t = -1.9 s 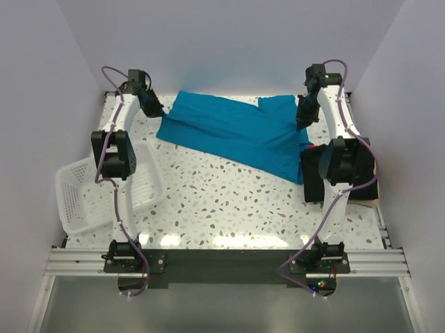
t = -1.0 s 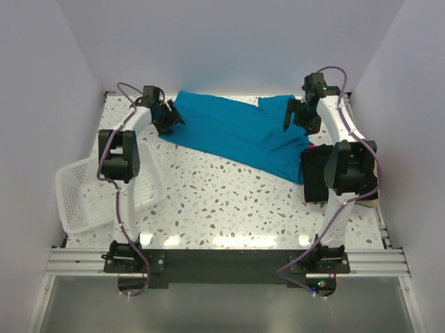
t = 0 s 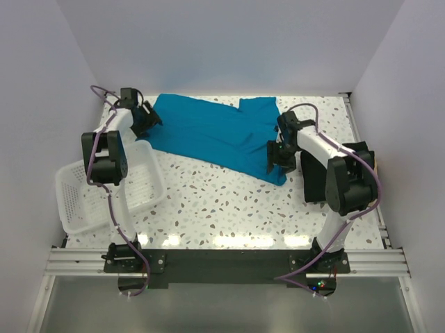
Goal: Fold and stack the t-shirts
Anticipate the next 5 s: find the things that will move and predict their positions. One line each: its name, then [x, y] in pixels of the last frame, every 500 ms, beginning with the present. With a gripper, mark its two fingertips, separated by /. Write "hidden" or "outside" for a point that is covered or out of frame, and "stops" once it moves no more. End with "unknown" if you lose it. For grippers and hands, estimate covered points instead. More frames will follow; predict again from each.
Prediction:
teal t-shirt: [221, 135] [221, 135] [221, 135] [221, 135] [221, 135] [221, 136] [224, 143] [229, 155] stops
robot's left gripper: [149, 134]/[162, 124] [149, 135]/[162, 125] [148, 135]/[162, 126] [147, 134]/[161, 127] [151, 125]/[166, 117] [163, 122]/[177, 115] [163, 132]/[177, 124] [169, 143]/[185, 136] [168, 130]/[184, 123] [161, 130]/[177, 122] [159, 130]/[174, 121]
robot's right gripper: [268, 173]/[280, 174] [271, 181]/[277, 182] [277, 184]/[279, 184] [282, 184]/[284, 185] [275, 170]/[288, 172] [256, 153]/[269, 156] [259, 168]/[272, 171] [266, 185]/[281, 189] [250, 150]/[262, 153] [254, 151]/[256, 151] [253, 153]/[257, 154]

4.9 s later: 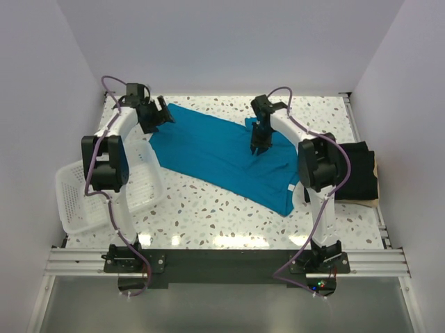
robot's left gripper: [159, 130]/[174, 121] [159, 130]/[174, 122] [159, 133]/[175, 124] [159, 134]/[175, 126] [159, 134]/[175, 126] [159, 136]/[175, 127] [159, 129]/[174, 121] [158, 111]/[173, 103] [159, 108]/[174, 100] [161, 110]/[175, 103] [162, 103]/[176, 96]
robot's right gripper: [253, 153]/[257, 154] [256, 153]/[261, 154] [257, 154]/[262, 155] [258, 157]/[258, 157] [255, 155]/[255, 155] [252, 153]/[252, 153] [247, 147]/[261, 150] [272, 112]/[286, 117] [273, 115]/[284, 118] [275, 107]/[284, 111] [277, 112]/[283, 114]

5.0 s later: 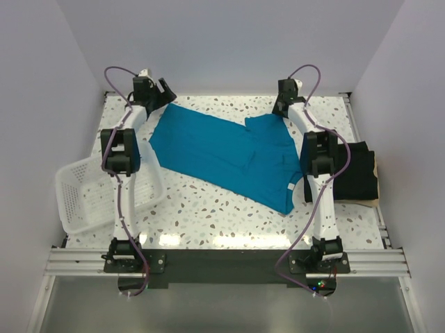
teal t-shirt: [230, 157] [230, 157] [229, 157] [225, 158] [223, 160] stops
robot's left gripper: [162, 103]/[176, 96] [165, 107]/[178, 100] [164, 110]/[177, 101] [165, 111]/[177, 102] [165, 112]/[177, 102] [165, 113]/[176, 103] [164, 114]/[175, 105] [173, 108]/[182, 99] [174, 110]/[180, 104] [175, 110]/[176, 109] [171, 121]/[171, 121]
robot's right gripper: [277, 112]/[283, 114] [278, 116]/[278, 116] [259, 112]/[259, 112] [242, 131]/[242, 131] [246, 145]/[246, 145] [251, 161]/[251, 161] [253, 169]/[253, 169] [253, 172]/[253, 172] stops

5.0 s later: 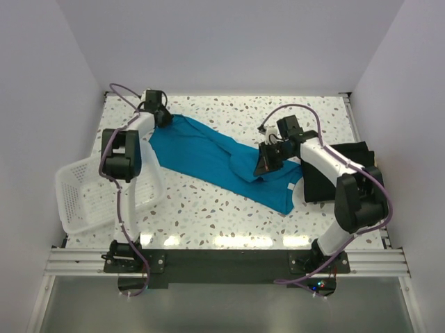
robot's left gripper: [171, 121]/[171, 121] [164, 120]/[170, 116] [163, 114]/[169, 110] [163, 112]/[170, 109] [166, 111]/[168, 111] [170, 111]/[170, 111] [166, 109]/[166, 109] [162, 108]/[162, 108] [154, 115]/[154, 115] [143, 124]/[152, 119] [165, 130]/[173, 125]
robot's right gripper: [254, 174]/[254, 174] [255, 177]/[255, 177] [256, 177]/[256, 177] [255, 175]/[255, 175] [255, 175]/[255, 175] [262, 169]/[262, 169] [263, 170]/[263, 170] [266, 177]/[266, 177] [267, 181]/[267, 181] [264, 179]/[273, 180] [269, 177]/[279, 178]

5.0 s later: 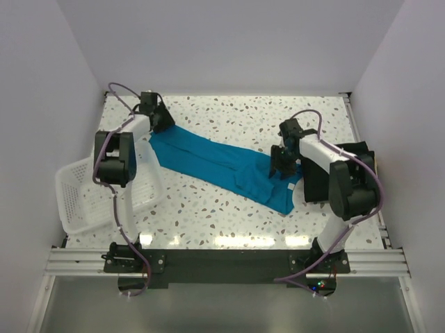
teal t-shirt: [225, 167] [226, 159] [227, 151] stops
robot's left gripper: [165, 128]/[174, 123] [164, 122]/[172, 116] [163, 123]/[171, 116] [160, 124]/[169, 117] [156, 130]/[164, 122] [156, 130]/[164, 122] [151, 113]/[160, 106] [146, 124]/[156, 118] [166, 127]/[176, 122] [180, 137]/[191, 134] [179, 140]/[190, 137]
robot's right gripper: [270, 176]/[280, 178] [272, 155]/[281, 157] [280, 145]/[288, 147] [286, 143]/[292, 144] [292, 142]/[292, 142] [298, 142]/[298, 142] [292, 136]/[298, 139] [269, 152]/[276, 154] [266, 160]/[274, 163] [238, 155]/[248, 155] [235, 159]/[245, 157]

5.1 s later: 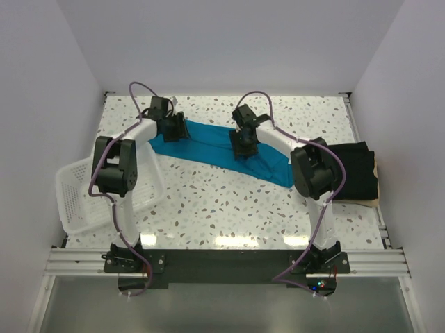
teal t-shirt: [227, 148] [227, 148] [227, 148] [227, 148] [227, 147] [227, 145] [227, 143] [228, 143] [232, 148] [239, 154] [247, 161]
robot's left gripper: [179, 140]/[190, 137] [179, 140]/[190, 137] [177, 141]/[188, 139] [177, 134]/[187, 131] [177, 131]/[188, 128] [175, 141]/[186, 138] [177, 146]/[188, 143] [179, 155]/[190, 153] [189, 172]/[200, 170] [213, 199]/[224, 197] [240, 211]/[250, 210]
robot's right gripper: [236, 158]/[246, 157] [242, 161]/[242, 161] [249, 156]/[256, 156] [256, 162]/[265, 163] [263, 164]/[272, 165] [267, 140]/[278, 142] [276, 130]/[289, 132] [270, 127]/[284, 129] [270, 134]/[284, 136] [269, 126]/[286, 126] [262, 124]/[281, 123]

